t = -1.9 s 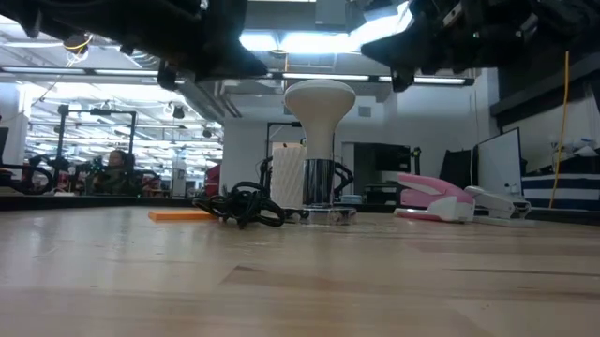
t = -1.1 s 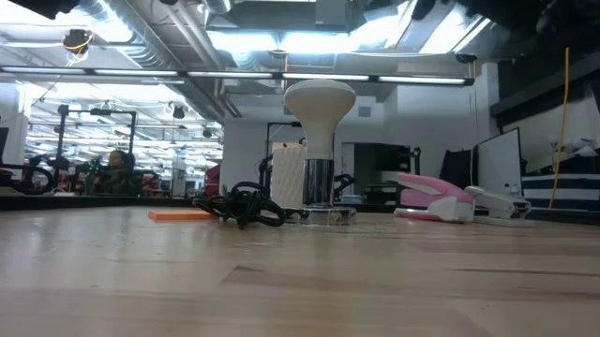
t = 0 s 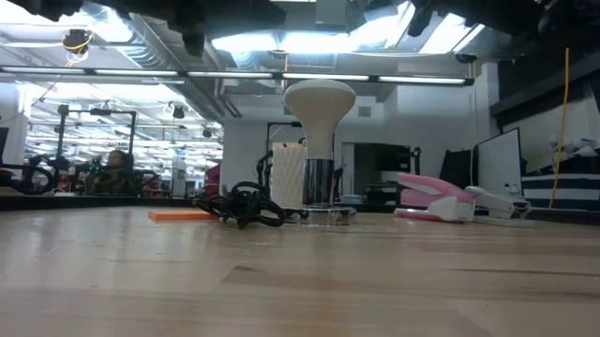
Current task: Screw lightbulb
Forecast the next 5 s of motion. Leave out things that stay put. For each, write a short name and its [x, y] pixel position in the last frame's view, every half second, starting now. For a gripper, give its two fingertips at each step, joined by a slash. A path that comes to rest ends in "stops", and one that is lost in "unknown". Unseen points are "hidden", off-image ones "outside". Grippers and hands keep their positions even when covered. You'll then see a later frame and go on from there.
white light bulb: [320, 113] [320, 113] [320, 113] [320, 113] [328, 109] [337, 103] [336, 102] stops
bundled black power cord: [242, 206] [242, 206] [242, 206] [242, 206] [257, 207] [276, 209] [297, 210] [306, 211] stops
robot's left gripper: [284, 17]/[284, 17] [303, 58]/[303, 58] [303, 89]/[303, 89] [300, 103]/[301, 103] [302, 99]/[302, 99] [303, 90]/[303, 90] [297, 94]/[297, 94] [302, 91]/[302, 91] [301, 87]/[301, 87] [298, 82]/[298, 82] [295, 70]/[295, 70]
robot's right gripper: outside outside [369, 45]/[369, 46] [355, 74]/[355, 74] [355, 85]/[355, 85] [354, 89]/[354, 90] [351, 57]/[351, 57] [378, 41]/[378, 41] [363, 75]/[363, 75] [363, 82]/[363, 82] [360, 90]/[360, 90]

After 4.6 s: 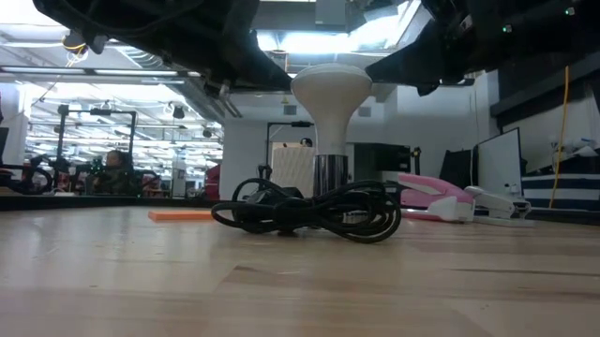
robot's left gripper: [296, 83]/[296, 83] [295, 69]/[295, 69] [298, 48]/[298, 48] [292, 84]/[292, 84] [295, 85]/[295, 85] [294, 79]/[294, 79] [299, 55]/[299, 55] [290, 55]/[290, 55] [293, 84]/[293, 84] [295, 96]/[295, 96] [291, 89]/[291, 89]
robot's right gripper: [363, 84]/[363, 84] [361, 97]/[361, 97] [362, 51]/[362, 51] [377, 46]/[377, 46] [368, 80]/[368, 80] [362, 96]/[362, 96] [361, 85]/[361, 85] [373, 34]/[373, 34] [374, 53]/[374, 53] [367, 82]/[367, 82] [366, 88]/[366, 88]

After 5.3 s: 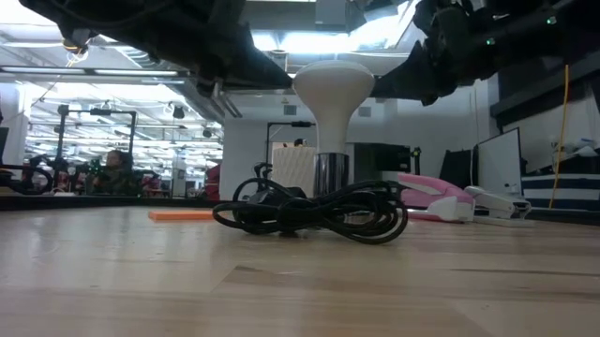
robot's left gripper: [291, 84]/[291, 84] [291, 82]/[291, 82] [283, 57]/[283, 57] [250, 83]/[251, 80] [251, 148]/[263, 131] [283, 149]/[297, 136] [294, 135]/[307, 126] [322, 144]/[338, 137] [331, 140]/[347, 134] stops
robot's right gripper: [366, 92]/[366, 92] [365, 94]/[365, 94] [364, 94]/[365, 94] [365, 91]/[365, 92] [365, 92]/[365, 92] [373, 111]/[373, 112] stops

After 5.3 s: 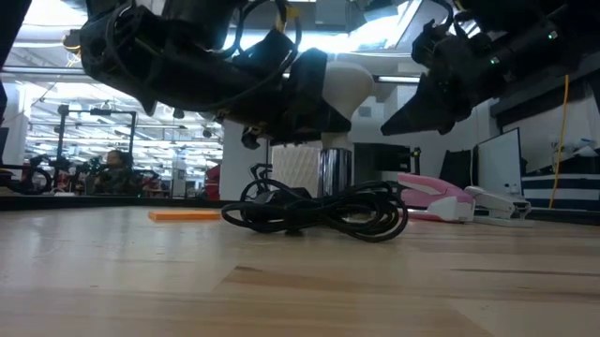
white light bulb: [336, 99] [335, 96] [334, 98] [329, 103] [321, 110] [316, 113] [314, 112] [312, 110] [308, 107] stops
chrome lamp base: [336, 190] [336, 179] [333, 181] [327, 187] [321, 194] [318, 197] [317, 197] [317, 194] [317, 190] [314, 185] [309, 193]
bundled black power cord: [315, 211] [320, 209] [321, 209] [301, 208] [268, 207] [254, 207] [253, 207] [249, 207] [244, 206] [236, 206] [227, 206]
robot's left gripper: [335, 135]/[348, 129] [335, 124]/[347, 118] [332, 130]/[345, 125] [330, 134]/[342, 130] [316, 151]/[331, 145] [311, 149]/[325, 144] [311, 148]/[326, 142] [310, 149]/[325, 144] [308, 144]/[323, 134] [309, 135]/[324, 127] [308, 137]/[323, 129]
robot's right gripper: [381, 131]/[381, 131] [379, 159]/[380, 159] [369, 193]/[369, 193] [333, 205]/[333, 205] [321, 214]/[321, 214] [330, 186]/[330, 186] [348, 201]/[348, 201] [333, 212]/[333, 212] [325, 200]/[325, 200] [349, 164]/[349, 164] [348, 196]/[348, 196]

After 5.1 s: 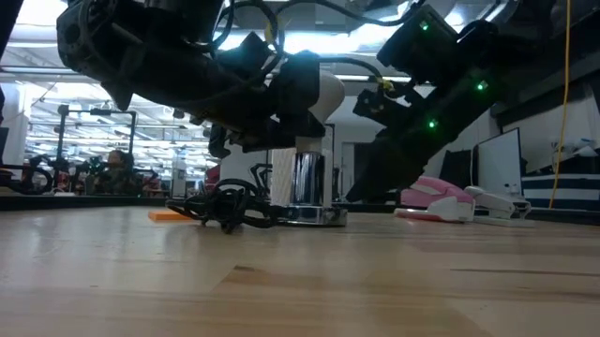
white light bulb: [310, 105] [310, 106] [309, 107] [309, 107] [309, 107] [309, 107] [311, 106] [315, 105] [320, 104] [322, 106] [324, 108]
bundled black power cord: [226, 206] [226, 206] [227, 206] [228, 206] [229, 206] [229, 206] [225, 206] [216, 204] [207, 203] [214, 204] [225, 204]
robot's left gripper: [306, 141]/[322, 134] [305, 144]/[320, 137] [304, 145]/[320, 138] [304, 145]/[321, 138] [304, 145]/[321, 138] [304, 146]/[321, 138] [301, 146]/[318, 138] [302, 143]/[319, 134] [306, 136]/[323, 129] [320, 137]/[336, 131] [314, 147]/[330, 144]
robot's right gripper: [348, 198]/[348, 198] [342, 201]/[342, 201] [375, 153]/[375, 153] [415, 125]/[415, 125] [363, 167]/[363, 168] [344, 201]/[344, 201] [340, 207]/[340, 207] [319, 200]/[319, 200] [340, 152]/[341, 152] [348, 152]/[348, 152] [352, 160]/[352, 160]

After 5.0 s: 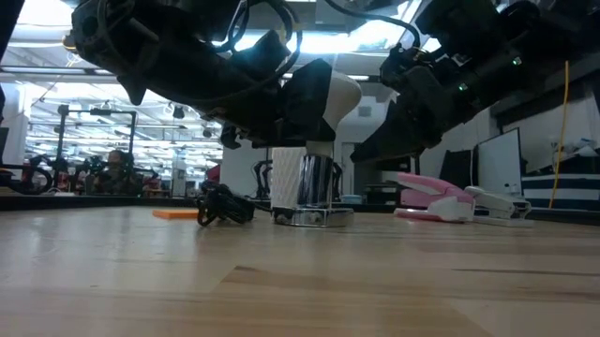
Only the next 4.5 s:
bundled black power cord: [225, 204] [226, 205] [227, 205] [227, 205] [227, 205] [227, 205] [237, 206] [247, 206] [258, 207] [258, 207]
robot's left gripper: [314, 147]/[330, 144] [311, 153]/[330, 151] [305, 153]/[333, 150] [287, 137]/[316, 136] [289, 133]/[318, 129] [304, 136]/[327, 131] [304, 135]/[326, 130] [310, 135]/[330, 129] [299, 128]/[319, 125] [272, 115]/[294, 114]
robot's right gripper: [352, 160]/[352, 160] [357, 159]/[357, 159] [359, 153]/[359, 153] [361, 149]/[361, 150] [365, 113]/[365, 113] [359, 74]/[359, 75] [349, 89]/[349, 90] [348, 95]/[348, 95] [350, 98]/[350, 98] [366, 76]/[366, 77]

